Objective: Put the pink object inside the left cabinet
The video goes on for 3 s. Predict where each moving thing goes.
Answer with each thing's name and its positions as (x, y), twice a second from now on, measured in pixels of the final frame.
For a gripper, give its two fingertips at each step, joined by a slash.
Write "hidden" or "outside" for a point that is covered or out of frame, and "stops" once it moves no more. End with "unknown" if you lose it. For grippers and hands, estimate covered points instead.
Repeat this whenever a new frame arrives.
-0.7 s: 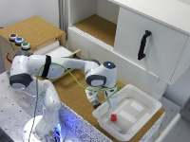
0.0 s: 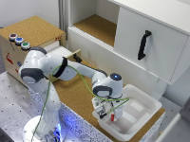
pink-red block: (114, 117) (114, 117) (115, 111) (116, 105) (117, 101) hidden (97, 52)
gripper: (116, 117)/(112, 107) (116, 118)/(113, 109) (116, 118)/(114, 111) (117, 112)/(116, 108) (117, 88)/(115, 84) (106, 63)/(103, 60) (97, 45)/(93, 43)

